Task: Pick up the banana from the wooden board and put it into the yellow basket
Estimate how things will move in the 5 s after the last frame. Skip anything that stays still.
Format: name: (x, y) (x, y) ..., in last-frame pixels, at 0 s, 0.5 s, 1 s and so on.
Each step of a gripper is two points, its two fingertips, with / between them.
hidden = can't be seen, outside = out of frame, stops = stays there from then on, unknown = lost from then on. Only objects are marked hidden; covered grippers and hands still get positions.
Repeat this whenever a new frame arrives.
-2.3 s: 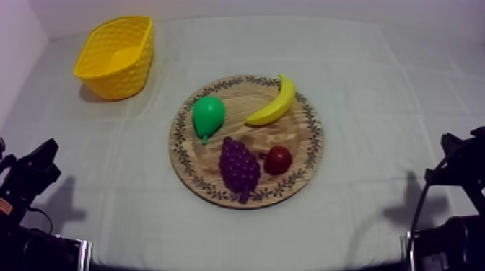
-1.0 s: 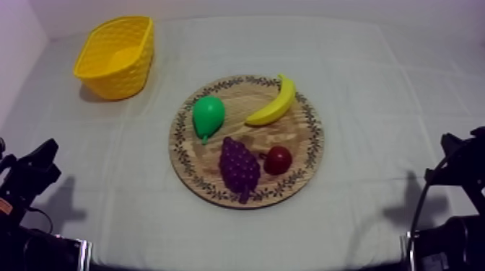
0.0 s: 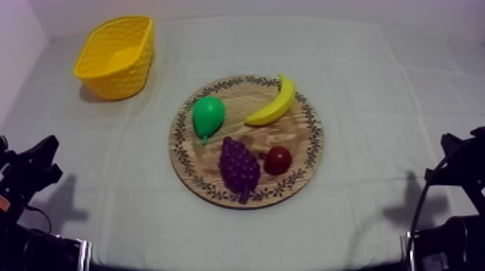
robot's left gripper: (57, 140)/(57, 140) (64, 84)/(64, 84) (126, 37)/(126, 37) (202, 41)/(202, 41) (230, 74)/(230, 74) (226, 69)/(249, 89) (228, 73)/(256, 96) (241, 84)/(267, 105) (254, 90)/(278, 111) (261, 94)/(281, 116) (267, 101)/(281, 116)

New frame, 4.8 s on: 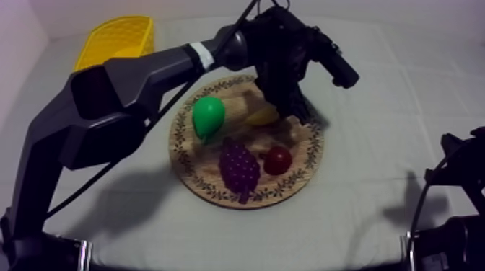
yellow banana: (276, 106) (274, 105) (256, 64) (204, 59) (152, 53) (111, 50) (111, 58) (111, 63) stops
robot's left gripper: (267, 98)/(283, 117) (269, 105)/(279, 117) (250, 59)/(262, 70) (156, 1)/(169, 7) (103, 36)/(115, 39) (116, 50)/(129, 53) (113, 48)/(129, 51) (112, 44)/(113, 44) (89, 54)/(90, 54) (59, 122)/(60, 122) (57, 153)/(57, 153)

